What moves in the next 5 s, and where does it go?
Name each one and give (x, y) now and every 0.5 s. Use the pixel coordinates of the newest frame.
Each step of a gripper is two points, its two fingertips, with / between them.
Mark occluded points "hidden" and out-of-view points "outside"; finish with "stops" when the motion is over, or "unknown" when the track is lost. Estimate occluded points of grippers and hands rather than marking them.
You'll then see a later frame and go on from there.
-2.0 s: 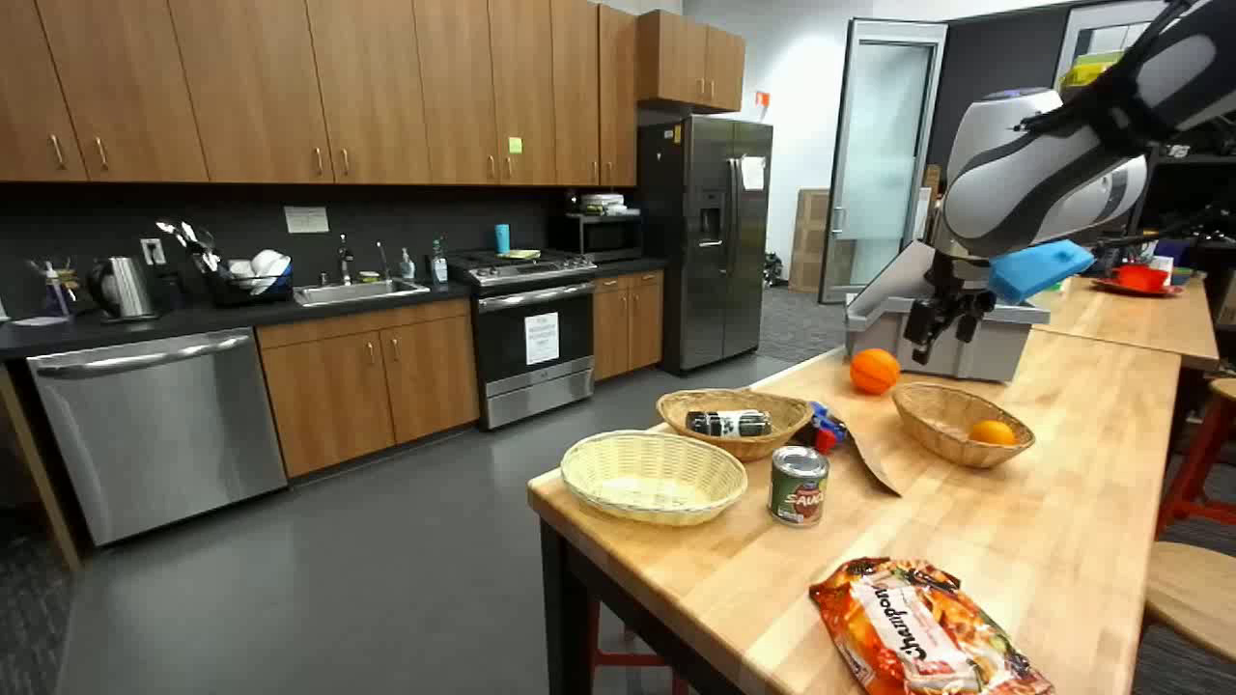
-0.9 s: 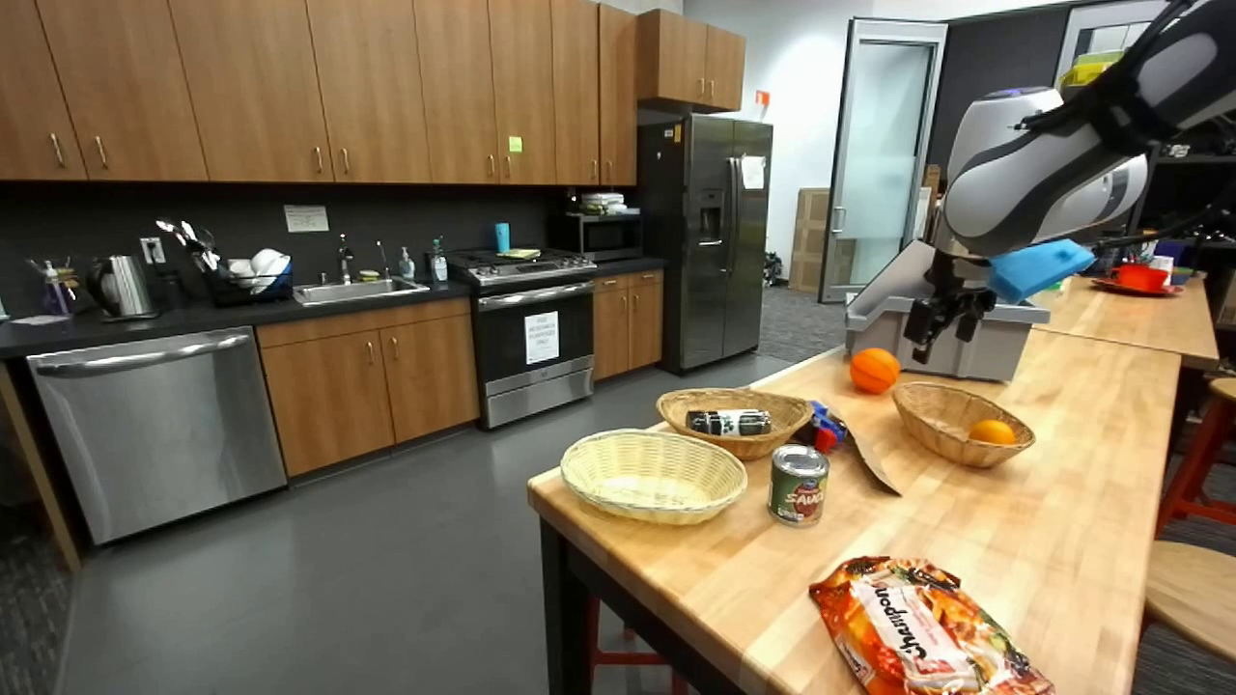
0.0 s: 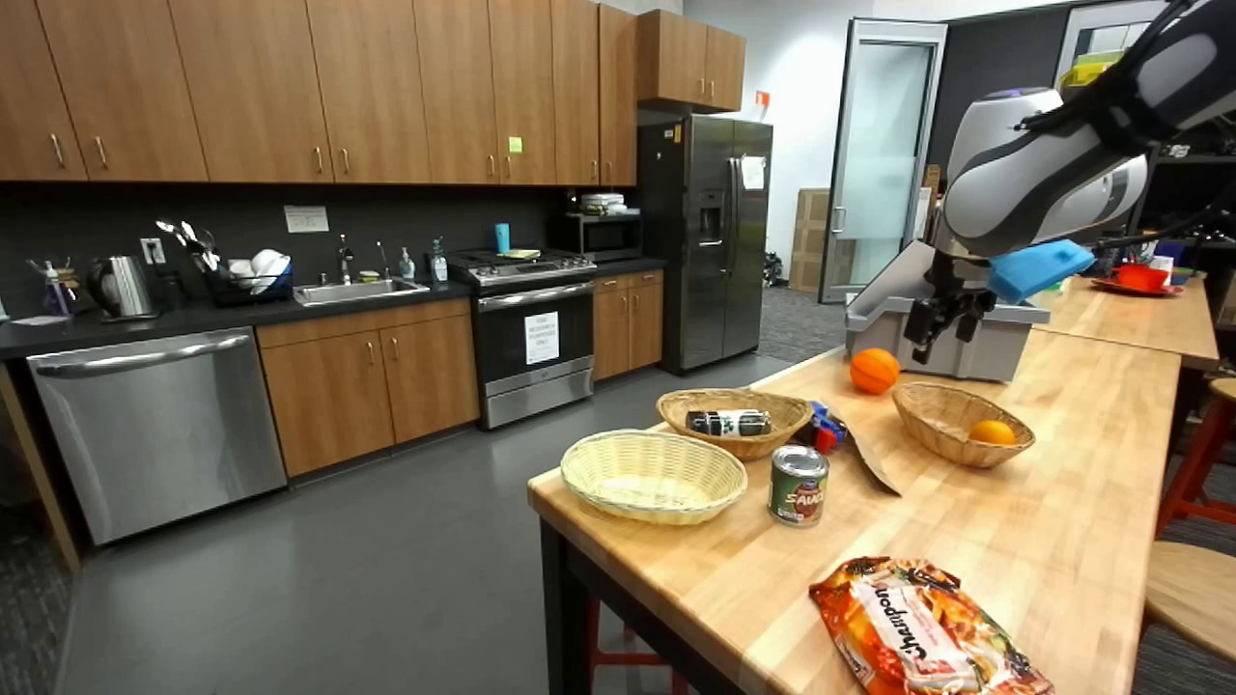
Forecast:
gripper: (961, 341)/(921, 362) (961, 341)/(921, 362) (961, 341)/(921, 362) (961, 341)/(921, 362) (961, 341)/(921, 362) (955, 338)/(915, 359) (928, 323)/(892, 346) (907, 327)/(878, 352) (890, 331)/(873, 356) (866, 322)/(854, 347) (854, 320)/(850, 350)

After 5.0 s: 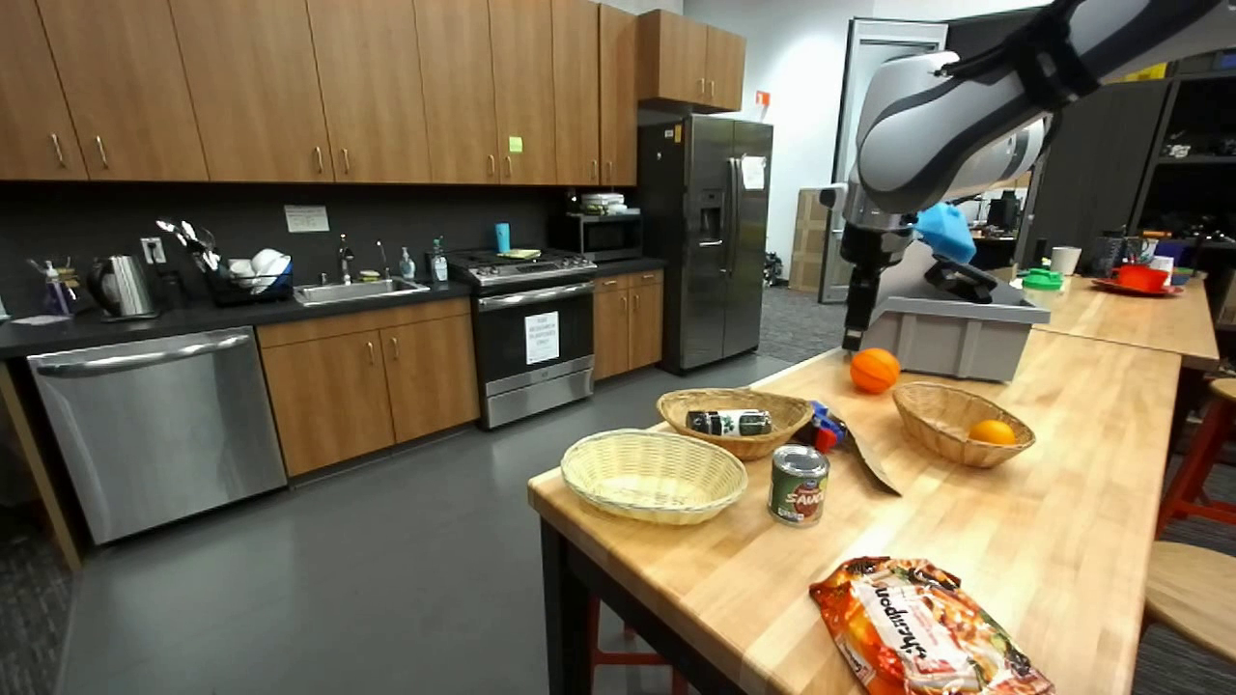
gripper: (854, 320)/(850, 350) (868, 337)/(873, 373) (848, 352)/(859, 399) (828, 372)/(846, 428) (808, 382)/(830, 441) (818, 418)/(843, 478) (822, 439)/(843, 499) (835, 416)/(847, 472) (824, 408)/(834, 459) (794, 418)/(808, 465) (802, 423)/(818, 469)

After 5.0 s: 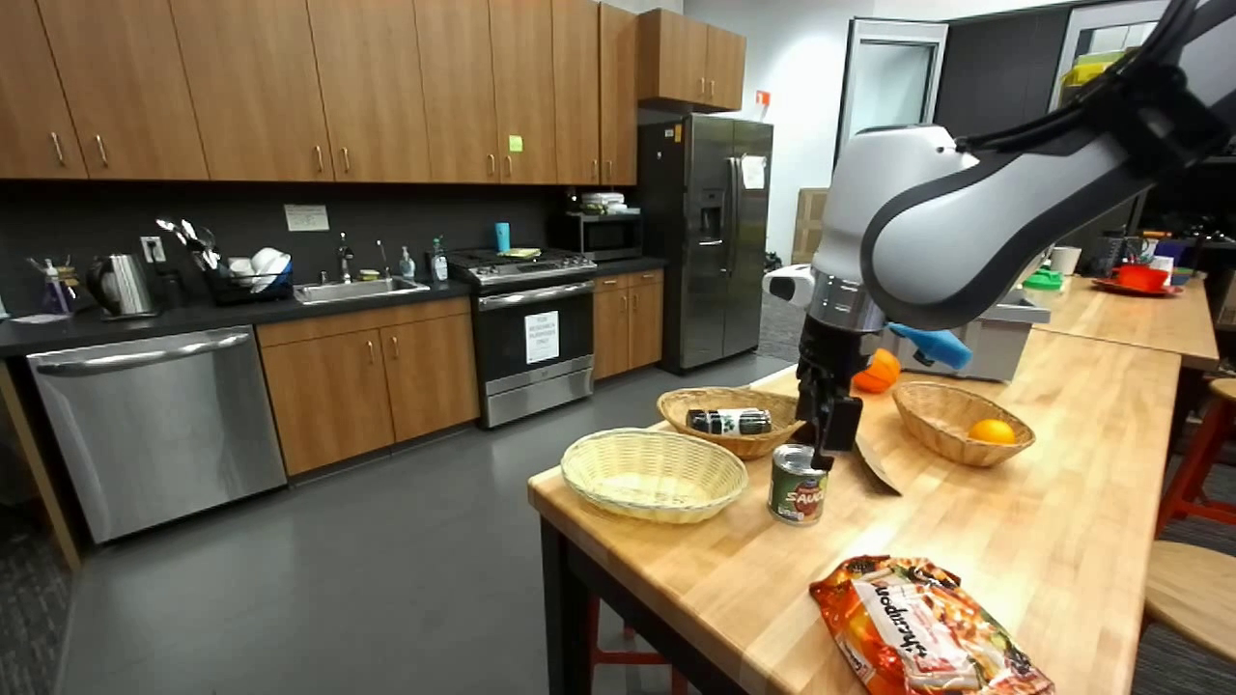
gripper: (802, 423)/(818, 469) (797, 448)/(815, 495) (794, 460)/(809, 508) (819, 424)/(827, 470) (831, 404)/(838, 450) (827, 402)/(831, 447) (813, 403)/(815, 449) (792, 412)/(792, 460) (793, 421)/(789, 470) (805, 432)/(799, 482) (800, 447)/(796, 499)

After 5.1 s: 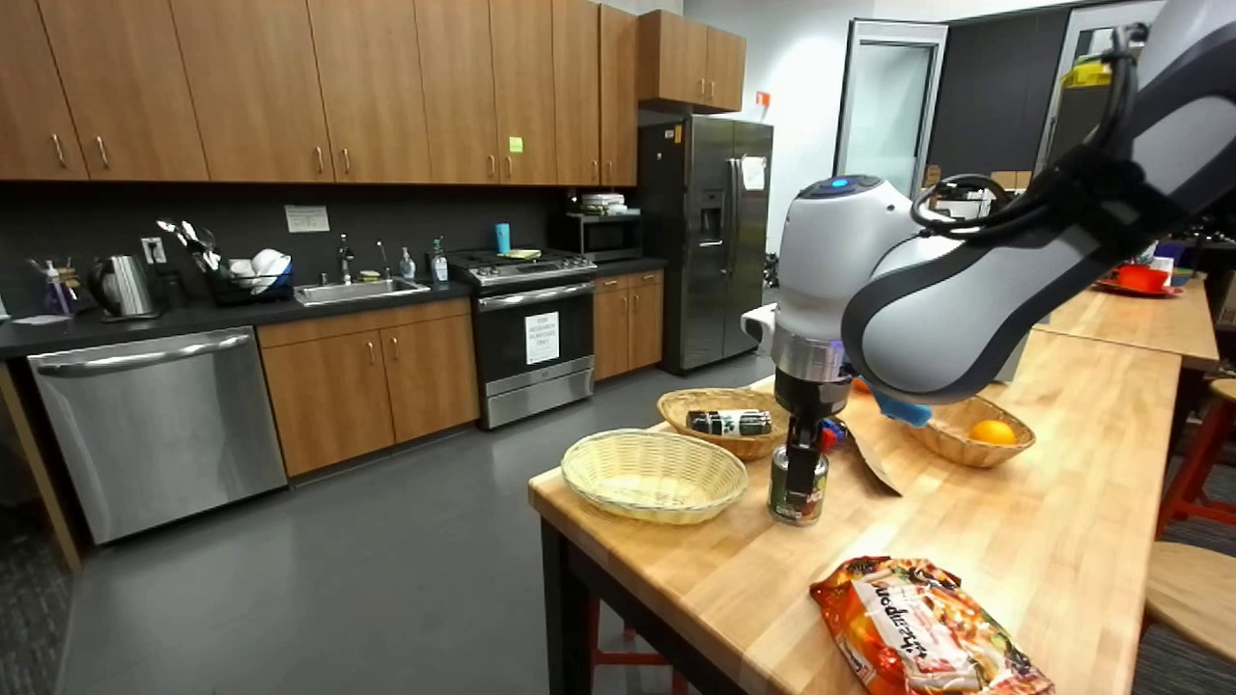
gripper: (800, 450)/(795, 501) (795, 450)/(787, 499) (818, 432)/(807, 481) (826, 422)/(815, 472) (811, 437)/(796, 485) (798, 441)/(779, 484) (788, 438)/(771, 479) (818, 398)/(800, 440) (819, 398)/(800, 439) (816, 414)/(794, 453) (817, 427)/(795, 467)

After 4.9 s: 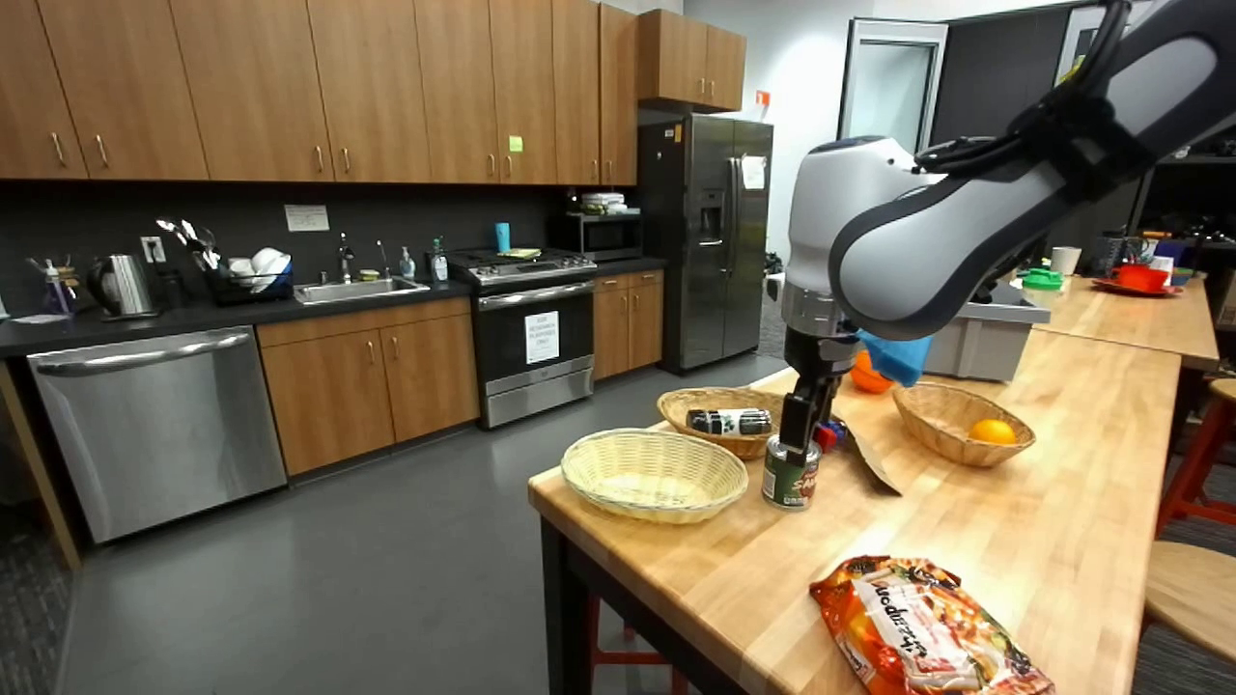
green sauce can: (790, 471) (790, 471) (795, 473) (805, 475) (811, 475) (813, 475) (813, 475) (814, 473) (819, 468) stops
gripper: (817, 424)/(796, 463) (813, 445)/(792, 485) (809, 451)/(788, 491) (824, 443)/(802, 481) (836, 433)/(814, 471) (830, 436)/(809, 474) (826, 454)/(804, 492) (823, 460)/(805, 492) (827, 449)/(811, 481) (838, 420)/(823, 453) (839, 411)/(825, 445)

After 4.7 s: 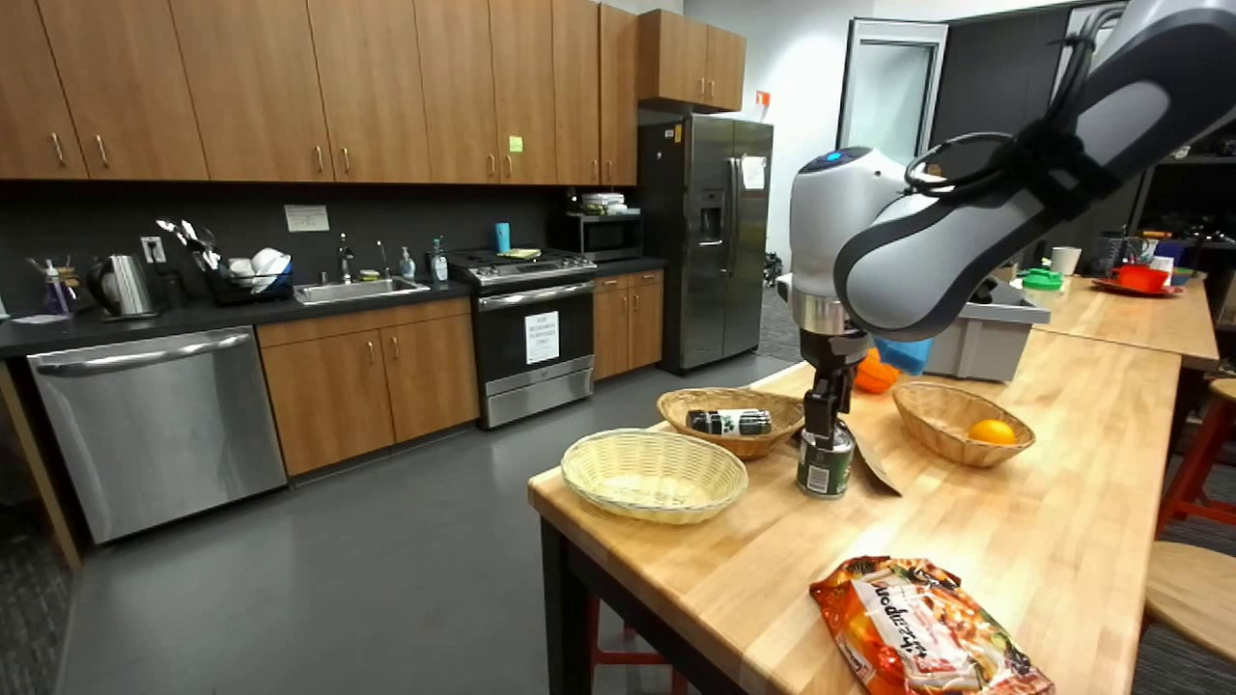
gripper: (839, 414)/(825, 447) (841, 409)/(825, 446) (845, 407)/(823, 447) (843, 426)/(817, 462) (854, 432)/(826, 465) (874, 431)/(846, 464) (859, 422)/(831, 455) (840, 418)/(813, 452) (843, 432)/(816, 465) stops

